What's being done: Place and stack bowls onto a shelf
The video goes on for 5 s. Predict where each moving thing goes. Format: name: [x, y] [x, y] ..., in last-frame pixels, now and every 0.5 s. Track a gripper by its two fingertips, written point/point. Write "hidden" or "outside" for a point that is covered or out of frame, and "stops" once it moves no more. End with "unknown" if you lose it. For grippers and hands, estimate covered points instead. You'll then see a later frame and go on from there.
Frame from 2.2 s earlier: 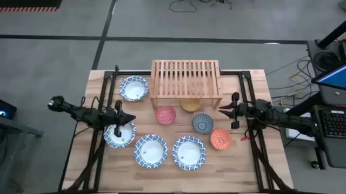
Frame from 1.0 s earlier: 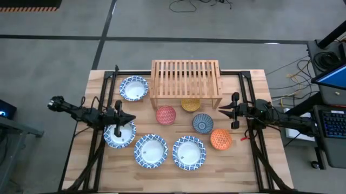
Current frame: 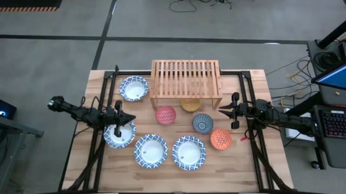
robot's left gripper: [136, 118]/[136, 118] [136, 118]/[136, 118] [136, 118]/[136, 118] [136, 117]/[136, 117] [128, 109]/[128, 109] [128, 100]/[128, 100] [142, 110]/[142, 110] [130, 128]/[130, 128] [124, 142]/[129, 145] [125, 140]/[130, 145] [126, 139]/[130, 144]
robot's right gripper: [217, 111]/[217, 110] [217, 112]/[217, 110] [218, 108]/[218, 107] [217, 98]/[218, 98] [207, 95]/[207, 94] [201, 91]/[202, 91] stops

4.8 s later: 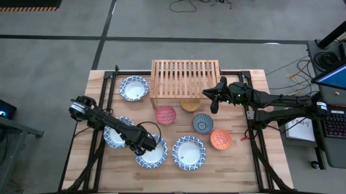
blue-rimmed white dish: [119, 132] [119, 132] [121, 132] [127, 124] [151, 109] [161, 82] [163, 73] stops
robot's left gripper: [127, 140]/[131, 144] [127, 140]/[130, 144] [129, 142]/[129, 142] [131, 133]/[131, 133] [152, 123]/[152, 123] [156, 94]/[156, 94] [157, 83]/[157, 83] [159, 82]/[159, 84] [160, 80]/[161, 87] [158, 81]/[159, 91] [159, 98]/[161, 107]

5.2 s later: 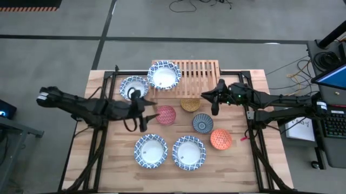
robot's left gripper: [157, 104]/[159, 113] [141, 88]/[145, 92] [145, 78]/[145, 78] [148, 76]/[148, 76] [148, 96]/[148, 96] [147, 110]/[147, 110] [147, 115]/[147, 115] [148, 115]/[148, 115] [148, 115]/[148, 115] [146, 114]/[146, 114] [144, 113]/[144, 113]
robot's right gripper: [201, 95]/[201, 94] [199, 94]/[200, 93] [196, 91]/[197, 90] [196, 89]/[196, 89] [193, 98]/[193, 97] [200, 119]/[201, 118] [197, 131]/[198, 130] [195, 131]/[198, 127] [189, 128]/[193, 124] stops

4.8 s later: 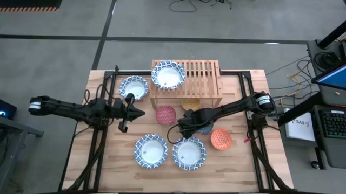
blue striped bowl: [203, 123] [203, 123] [200, 122] [197, 121] [195, 106] [199, 80] [201, 69] [201, 70] [201, 71] stops
robot's right gripper: [190, 128]/[195, 124] [190, 127]/[193, 125] [190, 126]/[191, 126] [188, 129]/[188, 128] [183, 113]/[184, 113] [193, 89]/[193, 89] [199, 79]/[199, 79] [198, 81]/[198, 81] [197, 80]/[197, 80] [194, 79]/[194, 79] [194, 79]/[194, 79]

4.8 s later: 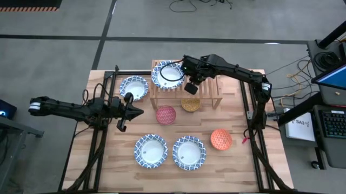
robot's left gripper: [143, 111]/[143, 111] [143, 111]/[143, 111] [143, 111]/[143, 111] [144, 112]/[144, 112] [148, 121]/[148, 121] [153, 122]/[153, 122] [158, 127]/[158, 127] [163, 127]/[163, 130] [164, 122]/[164, 127] [164, 125]/[164, 125] [170, 129]/[170, 129]
robot's right gripper: [194, 79]/[194, 79] [193, 79]/[193, 78] [192, 80]/[194, 77] [193, 75]/[194, 72] [189, 92]/[190, 89] [195, 107]/[195, 104] [196, 115]/[196, 112] [197, 119]/[196, 117] [197, 121]/[197, 118] [198, 121]/[197, 119] [204, 122]/[204, 119]

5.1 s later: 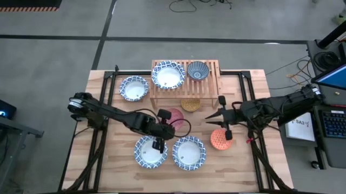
pink patterned bowl: [173, 119] [181, 99] [188, 80] [194, 68] [197, 64] [197, 65] [197, 66] [197, 66] stops
robot's left gripper: [172, 131]/[172, 131] [183, 115]/[183, 115] [190, 91]/[190, 91] [198, 78]/[198, 78] [196, 74]/[196, 74] [196, 76]/[196, 77] [196, 77]/[196, 77] [196, 77]/[196, 77] [196, 75]/[196, 78] [196, 71]/[195, 76] [184, 77]/[183, 83]
robot's right gripper: [206, 122]/[205, 120] [211, 127]/[210, 125] [219, 124]/[218, 122] [220, 124]/[219, 122] [219, 125]/[219, 122] [219, 125]/[219, 123] [219, 125]/[218, 123] [219, 125]/[218, 123] [219, 125]/[218, 123] [219, 125]/[218, 123] [209, 112]/[210, 111]

